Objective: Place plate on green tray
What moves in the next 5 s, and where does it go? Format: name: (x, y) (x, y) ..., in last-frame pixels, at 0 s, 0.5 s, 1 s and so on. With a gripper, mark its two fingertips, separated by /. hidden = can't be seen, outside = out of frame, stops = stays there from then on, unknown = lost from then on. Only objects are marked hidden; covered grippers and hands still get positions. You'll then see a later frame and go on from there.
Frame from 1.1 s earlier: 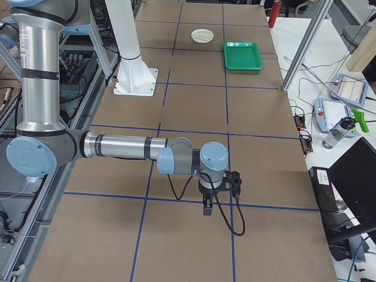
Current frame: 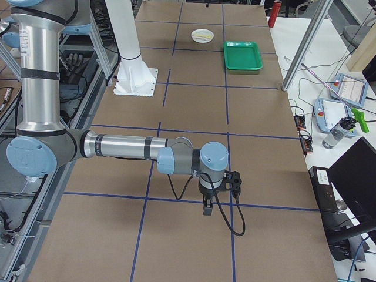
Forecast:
white plate with yellow utensils: (202, 36) (202, 36) (202, 36) (202, 36) (203, 35) (216, 35) (227, 43) (238, 52) (242, 57) stops
right gripper: (207, 7)/(207, 5) (205, 18)/(205, 15) (204, 28)/(204, 25) (203, 32)/(203, 29) (203, 30)/(203, 28) (216, 29)/(216, 28) (226, 36)/(226, 35) (235, 45)/(235, 44) (236, 42)/(235, 41) (230, 29)/(230, 27) (224, 17)/(224, 15)

